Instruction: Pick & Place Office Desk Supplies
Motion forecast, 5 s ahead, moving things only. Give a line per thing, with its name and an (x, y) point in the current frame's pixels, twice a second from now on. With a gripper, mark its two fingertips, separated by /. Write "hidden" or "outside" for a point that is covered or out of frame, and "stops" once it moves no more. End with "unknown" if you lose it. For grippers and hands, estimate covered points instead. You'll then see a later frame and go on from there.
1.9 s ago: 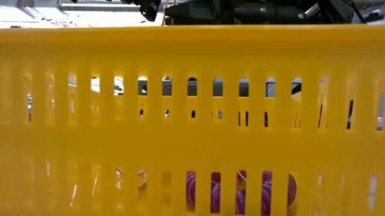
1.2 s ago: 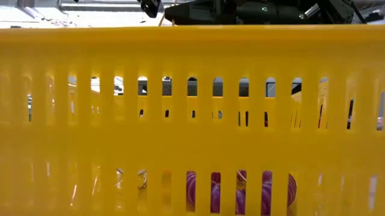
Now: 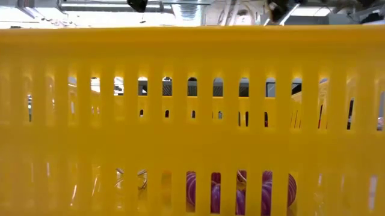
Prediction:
tan rubber band: (273, 10) (282, 26) (293, 79) hidden hidden hidden hidden hidden hidden hidden hidden
right gripper: (269, 4)/(271, 9) (277, 12)/(279, 16) (291, 55)/(294, 57) (294, 85)/(299, 86) (299, 93)/(306, 93) (304, 96)/(315, 94) (304, 96)/(316, 94) (302, 99)/(315, 98) (299, 105)/(313, 103) (298, 105)/(312, 103) (289, 105)/(303, 103)

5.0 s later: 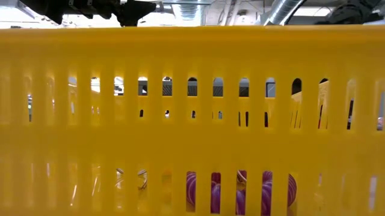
right gripper: (289, 105)/(303, 103) (274, 93)/(286, 93) (282, 73)/(293, 74) (304, 49)/(316, 49) (333, 43)/(345, 43) outside outside outside outside outside outside

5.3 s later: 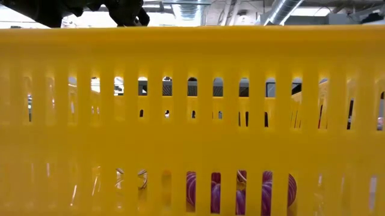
pink cord loop: hidden hidden hidden hidden (351, 22) (330, 22) (317, 25) (309, 41) (310, 43) (300, 71) (299, 79)
right gripper: outside outside outside outside outside outside (310, 6)/(313, 8) (310, 18)/(312, 21) (310, 17)/(313, 20) (304, 32)/(307, 34) (300, 51)/(303, 54)

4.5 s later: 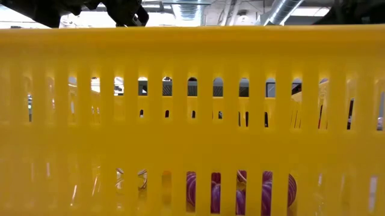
pink cord loop: (300, 71) (299, 79) (298, 86) hidden hidden hidden hidden hidden hidden hidden hidden
left gripper: outside outside outside outside (170, 1)/(164, 0) (173, 10)/(167, 2) (179, 26)/(173, 5) (178, 26)/(173, 6) (174, 34)/(170, 15) (160, 44)/(153, 29) (141, 52)/(128, 44)
right gripper: (304, 32)/(307, 34) (300, 51)/(303, 54) (297, 70)/(301, 71) (301, 80)/(312, 81) (305, 90)/(320, 89) (304, 96)/(319, 94) (301, 101)/(316, 99) (295, 99)/(309, 98) (278, 91)/(291, 92) (261, 66)/(273, 72) (247, 30)/(259, 45)

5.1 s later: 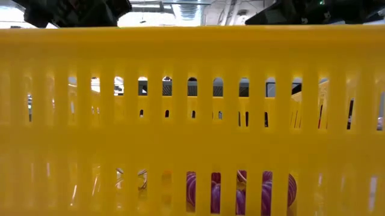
left gripper: (137, 54)/(123, 47) (131, 67)/(116, 62) (125, 81)/(108, 78) (121, 92)/(103, 90) (126, 96)/(110, 96) (128, 99)/(120, 99) (131, 96)/(126, 96) (142, 72)/(138, 72) (160, 48)/(156, 48) (179, 32)/(176, 33) (186, 29)/(183, 30)
right gripper: (245, 23)/(256, 40) (247, 24)/(258, 42) (249, 25)/(261, 43) (251, 27)/(264, 45) (254, 28)/(267, 47) (256, 29)/(268, 47) (257, 29)/(269, 47) (251, 27)/(262, 45) (233, 23)/(243, 43) (214, 21)/(221, 42) (206, 20)/(212, 39)

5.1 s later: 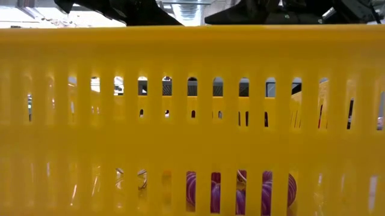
red coil keychain: hidden (196, 35) (191, 26) (194, 28) hidden hidden hidden (155, 5) (170, 15) (185, 26) (194, 32)
left gripper: (187, 28)/(184, 29) (188, 24)/(185, 26) (189, 12)/(186, 17) (189, 11)/(183, 0) (170, 11)/(161, 5) outside outside outside outside outside outside
right gripper: (205, 20)/(210, 39) (205, 26)/(208, 33) (204, 27)/(206, 31) (206, 22)/(208, 26) (223, 22)/(227, 23) (207, 15)/(212, 16) (191, 7)/(196, 8) (174, 0)/(180, 0) (190, 5)/(198, 3) (205, 10)/(216, 6) (214, 13)/(226, 8)

